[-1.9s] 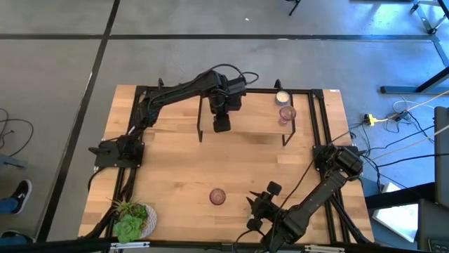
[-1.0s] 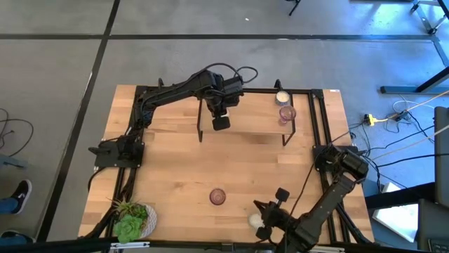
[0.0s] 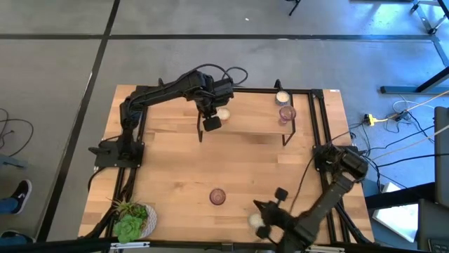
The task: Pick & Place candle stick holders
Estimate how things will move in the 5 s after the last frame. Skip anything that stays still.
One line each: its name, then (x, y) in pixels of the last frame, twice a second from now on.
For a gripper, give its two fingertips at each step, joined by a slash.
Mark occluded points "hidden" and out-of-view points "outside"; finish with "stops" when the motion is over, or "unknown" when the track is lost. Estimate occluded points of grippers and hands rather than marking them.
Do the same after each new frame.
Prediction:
candle in amber holder: (223, 115) (223, 115) (224, 115) (227, 114) (234, 111) (243, 108) (246, 107) (246, 107) (246, 105) stops
robot's left gripper: (210, 113)/(210, 113) (211, 118)/(211, 118) (212, 122)/(212, 122) (218, 117)/(218, 117) (228, 116)/(228, 116) (238, 107)/(238, 107) (244, 116)/(244, 116) (244, 116)/(245, 116) (246, 115)/(246, 115) (245, 110)/(246, 110) (241, 125)/(241, 125)
robot's right gripper: (253, 198)/(253, 198) (248, 200)/(248, 200) (254, 209)/(254, 209) (260, 230)/(260, 230) (258, 227)/(258, 227) stops

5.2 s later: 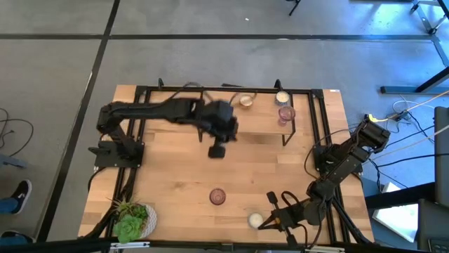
amber glass candlestick holder: (281, 217) (281, 217) (281, 217) hidden hidden hidden (281, 217) (281, 217) (282, 216) (283, 211) (273, 192)
robot's left gripper: (236, 140)/(236, 140) (216, 182)/(216, 182) (208, 210)/(208, 210) (208, 199)/(208, 199) (207, 190)/(207, 190) (203, 194)/(203, 194) stops
robot's right gripper: (258, 229)/(258, 229) (259, 231)/(258, 230) (256, 225)/(256, 225) (254, 217)/(254, 217) (263, 215)/(263, 215) (281, 235)/(278, 224) (285, 233)/(282, 222) (285, 228)/(283, 217) (284, 224)/(282, 218) (281, 219)/(281, 217) (275, 198)/(275, 197)

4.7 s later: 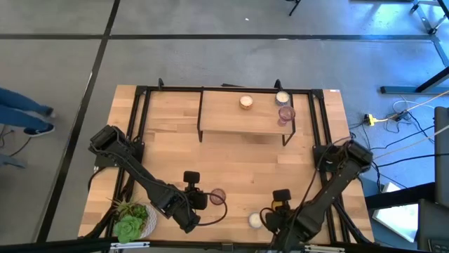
amber glass candlestick holder: (279, 207) (269, 183) (255, 137) hidden hidden hidden hidden hidden hidden hidden hidden
robot's right gripper: (277, 215)/(277, 214) (269, 187)/(269, 186) (252, 155)/(251, 153) (253, 122)/(252, 121) (252, 122)/(251, 121) (250, 122)/(250, 121) (252, 122)/(252, 121) (251, 123)/(251, 121) stops

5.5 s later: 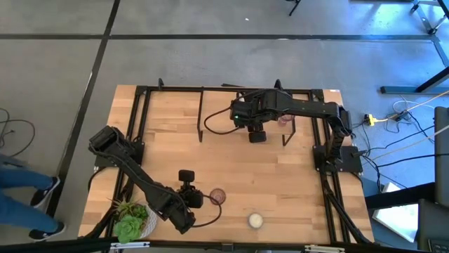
robot's left gripper: (200, 190)/(200, 190) (200, 191)/(200, 191) (200, 192)/(200, 192) (200, 191)/(200, 191) (200, 192)/(200, 192) (204, 190)/(204, 190) (212, 188)/(212, 189) (211, 191)/(211, 192) (213, 211)/(212, 212) (215, 200)/(215, 201) (222, 205)/(222, 205)
robot's right gripper: (250, 123)/(249, 115) (247, 118)/(247, 109) (246, 132)/(244, 121) (266, 204)/(260, 192) (280, 220)/(278, 208) (263, 227)/(262, 216) (266, 230)/(264, 219) (269, 199)/(265, 189) (272, 199)/(267, 188) (271, 181)/(267, 169) (274, 190)/(269, 178)

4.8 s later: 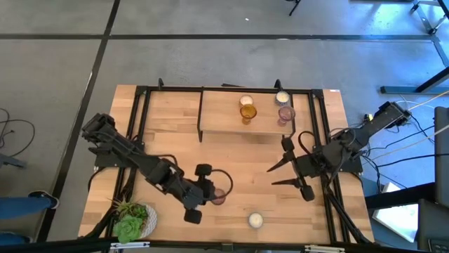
robot's left gripper: (216, 198)/(216, 198) (231, 208)/(231, 209) (230, 200)/(230, 200) (225, 205)/(225, 205) (220, 208)/(220, 208) (219, 209)/(219, 209) (207, 226)/(207, 226) (202, 233)/(202, 233) stops
robot's right gripper: (271, 184)/(267, 173) (278, 196)/(272, 184) (270, 229)/(263, 220) (266, 220)/(264, 206) (265, 229)/(262, 211) (259, 229)/(256, 211) (251, 227)/(250, 210) (247, 225)/(248, 208) (247, 226)/(248, 210) (249, 227)/(249, 212) (250, 229)/(250, 212)

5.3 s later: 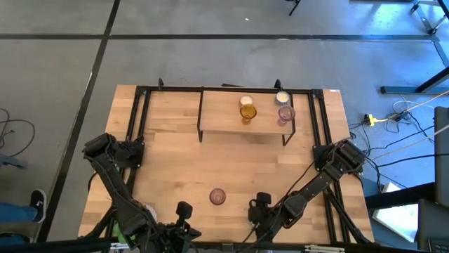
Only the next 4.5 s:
white candle in clear holder: hidden hidden hidden hidden hidden hidden hidden hidden (220, 138) (215, 127)
robot's left gripper: (201, 233)/(201, 234) (201, 233)/(201, 234) (200, 233)/(200, 233) (200, 234)/(200, 234) (209, 228)/(209, 228) (208, 217)/(208, 217) (190, 196)/(190, 196) (187, 193)/(187, 193) (188, 194)/(188, 194) (189, 190)/(189, 190)
robot's right gripper: (252, 229)/(252, 211) (253, 227)/(254, 212) (252, 224)/(253, 209) (251, 224)/(252, 209) (250, 224)/(251, 209) (247, 222)/(247, 205) (243, 215)/(243, 198) (229, 189)/(229, 173) (216, 144)/(218, 128) (211, 133)/(214, 118)

